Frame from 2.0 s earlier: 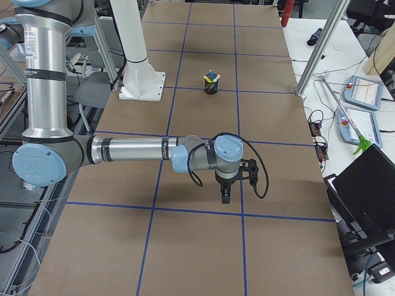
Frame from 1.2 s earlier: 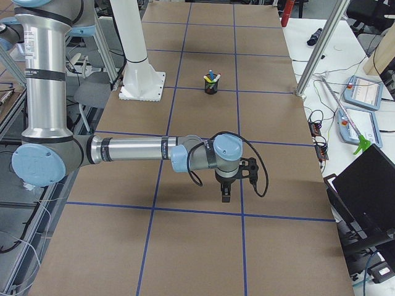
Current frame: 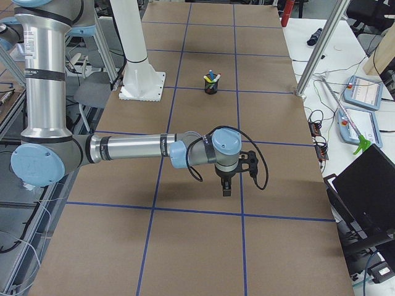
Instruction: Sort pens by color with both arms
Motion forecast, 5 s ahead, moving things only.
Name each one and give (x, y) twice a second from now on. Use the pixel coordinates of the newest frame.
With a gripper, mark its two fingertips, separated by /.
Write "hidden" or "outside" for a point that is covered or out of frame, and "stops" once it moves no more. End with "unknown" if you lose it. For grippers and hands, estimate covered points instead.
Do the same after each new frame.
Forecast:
robot's right gripper: (224, 171)/(226, 192) (225, 157)/(226, 177) (223, 126)/(223, 142) (217, 96)/(217, 109) (206, 70)/(207, 79) (207, 62)/(209, 67) (209, 62)/(213, 66) (210, 68)/(213, 71) (210, 71)/(212, 73) stops

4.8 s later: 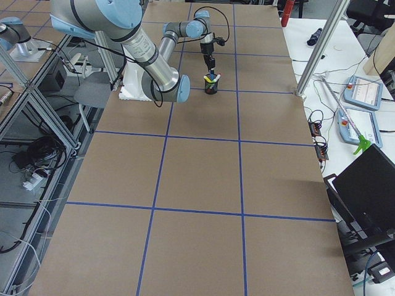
blue marker pen: (212, 80) (212, 78) (212, 77) (212, 74) (212, 68) (221, 63) (244, 76) (263, 88) (259, 95) (256, 102) (254, 104)
robot's right gripper: (210, 72)/(212, 74) (211, 73)/(212, 74) (211, 72)/(212, 73) (210, 66)/(211, 67) (208, 59)/(209, 60) (217, 53)/(218, 54) (242, 68)/(242, 70) (261, 81)/(261, 83) (257, 87)/(257, 89) (249, 96)/(249, 98) (246, 100)/(247, 102)

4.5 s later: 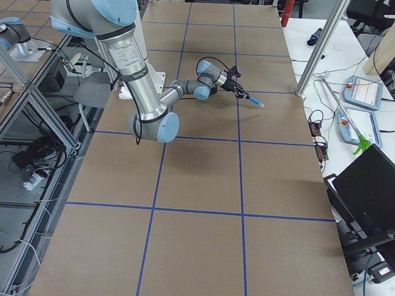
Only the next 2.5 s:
blue marker pen: (256, 102) (254, 104) (253, 106) (252, 109) (250, 110) (248, 111)
robot's right gripper: (249, 96)/(249, 98) (246, 100)/(247, 102) (245, 102)/(246, 104) (245, 102)/(245, 104) (243, 101)/(244, 106) (241, 95)/(242, 103)

